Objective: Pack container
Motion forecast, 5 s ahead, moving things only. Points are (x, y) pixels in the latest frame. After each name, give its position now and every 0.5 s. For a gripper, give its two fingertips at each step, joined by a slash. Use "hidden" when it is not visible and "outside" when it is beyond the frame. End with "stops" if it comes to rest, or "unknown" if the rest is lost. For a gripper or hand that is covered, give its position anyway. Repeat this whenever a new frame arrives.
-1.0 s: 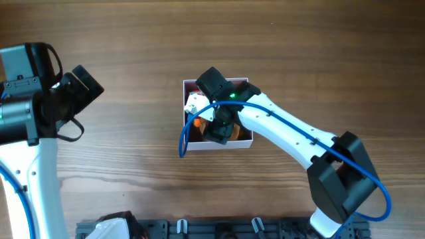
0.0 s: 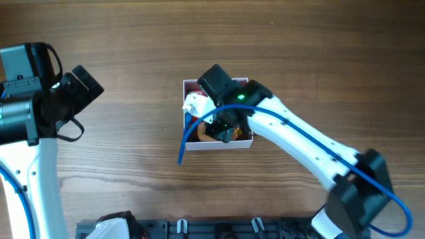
red toy truck: (197, 104) (194, 98) (201, 95) stops
robot's left gripper: (59, 112)/(92, 85) (59, 112)/(92, 85) (59, 112)/(92, 85) (63, 107)/(98, 84) (109, 65)/(146, 63) (98, 76)/(139, 74) (79, 140)/(124, 137) (78, 144)/(123, 141) stops
robot's right gripper: (211, 128)/(211, 128) (217, 141)/(217, 141) (220, 116)/(221, 115) (238, 92)/(248, 88) (318, 49)/(355, 59) (327, 76)/(364, 89) (317, 141)/(357, 144) (314, 143)/(355, 146) (316, 140)/(356, 141) (299, 122)/(336, 117) (293, 125)/(328, 120)

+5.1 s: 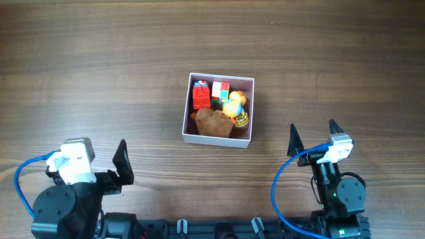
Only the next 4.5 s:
robot's left gripper: (79, 145)/(123, 141) (79, 145)/(123, 141) (94, 151)/(134, 149) (116, 127)/(150, 129) (114, 126)/(149, 128) stops

